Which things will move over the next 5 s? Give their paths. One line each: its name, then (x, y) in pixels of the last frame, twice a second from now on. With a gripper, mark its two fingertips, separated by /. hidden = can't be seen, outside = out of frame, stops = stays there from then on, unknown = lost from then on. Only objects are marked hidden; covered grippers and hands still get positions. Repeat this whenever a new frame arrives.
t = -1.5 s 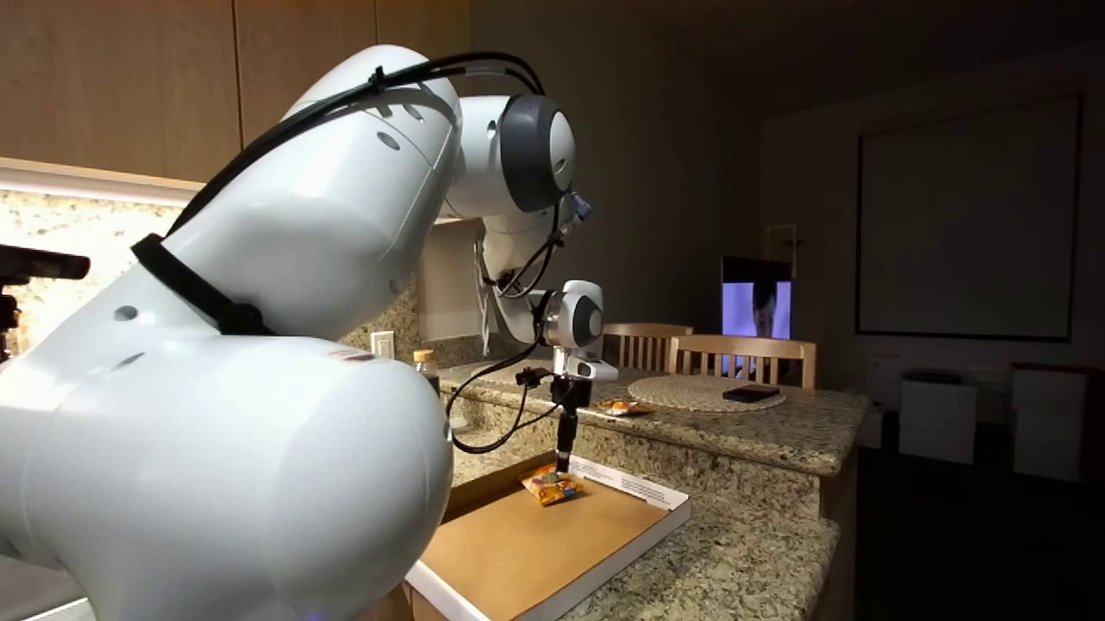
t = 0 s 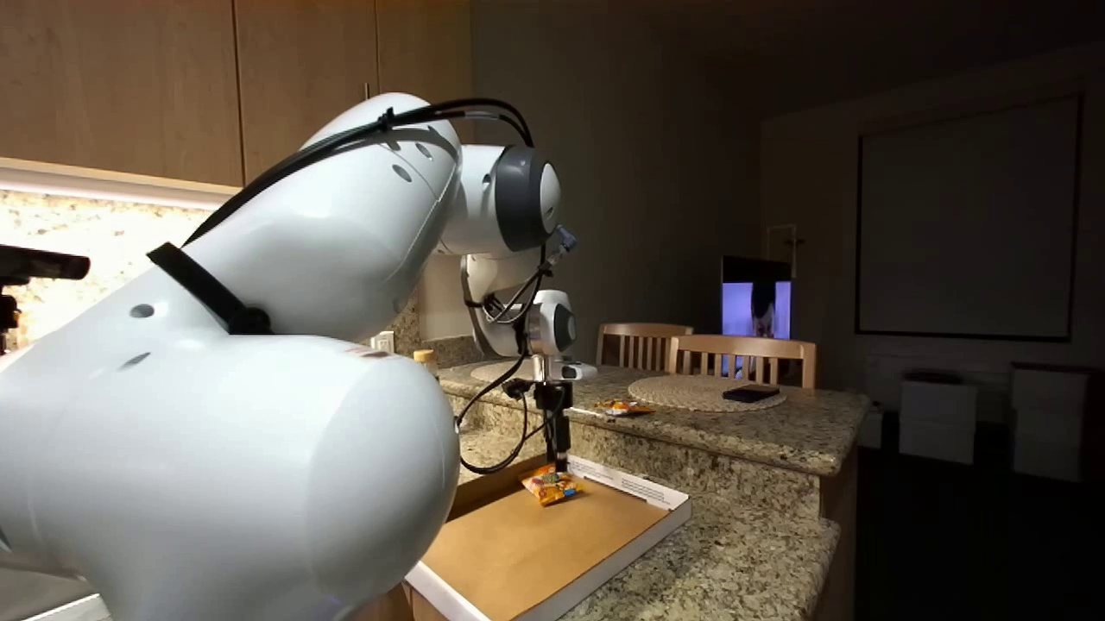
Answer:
orange and white snack bag: (552, 486) (554, 486) (555, 486) (556, 486) (562, 483) (568, 464) (566, 485) (565, 495) stops
gripper: (563, 470)/(555, 461) (564, 474)/(555, 466) (572, 481)/(567, 476) (571, 478)/(569, 477) (573, 477)/(572, 477) (582, 445)/(581, 445) (581, 399)/(581, 399) (583, 383)/(582, 383) (554, 438)/(550, 435) (556, 458)/(549, 447) (535, 493)/(528, 480)

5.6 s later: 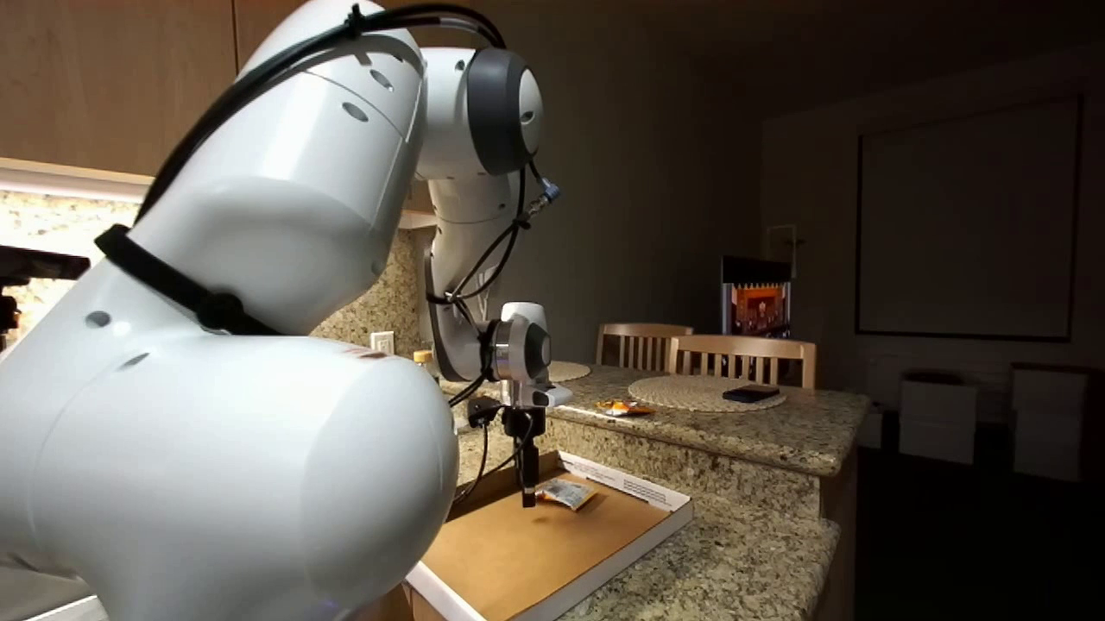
orange and white snack bag: (565, 495) (574, 490) (576, 488) (576, 486) (575, 485) (577, 475) (587, 443) (614, 393) (633, 354) (635, 355) (649, 372)
gripper: (529, 505)/(523, 487) (548, 502)/(543, 485) (549, 495)/(546, 486) (548, 490)/(548, 490) (547, 490)/(547, 490) (548, 477)/(548, 477) (555, 444)/(555, 443) (594, 387)/(594, 387) (610, 353)/(610, 352) (610, 356)/(610, 355) (628, 373)/(628, 373)

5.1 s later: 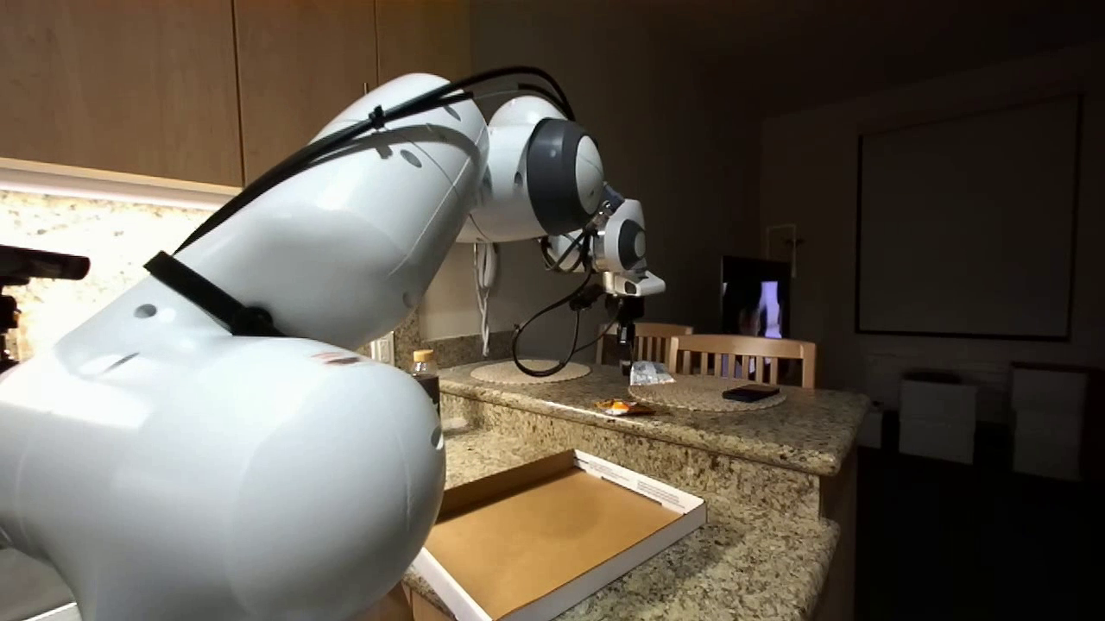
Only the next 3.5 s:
orange and white snack bag: (651, 374) (656, 404) (653, 412) stops
gripper: (629, 374)/(630, 374) (630, 377)/(632, 371) (626, 374)/(631, 361) (618, 382)/(622, 367) (610, 421)/(608, 404) (596, 470)/(589, 454) (576, 441)/(557, 425) (568, 386)/(531, 387)

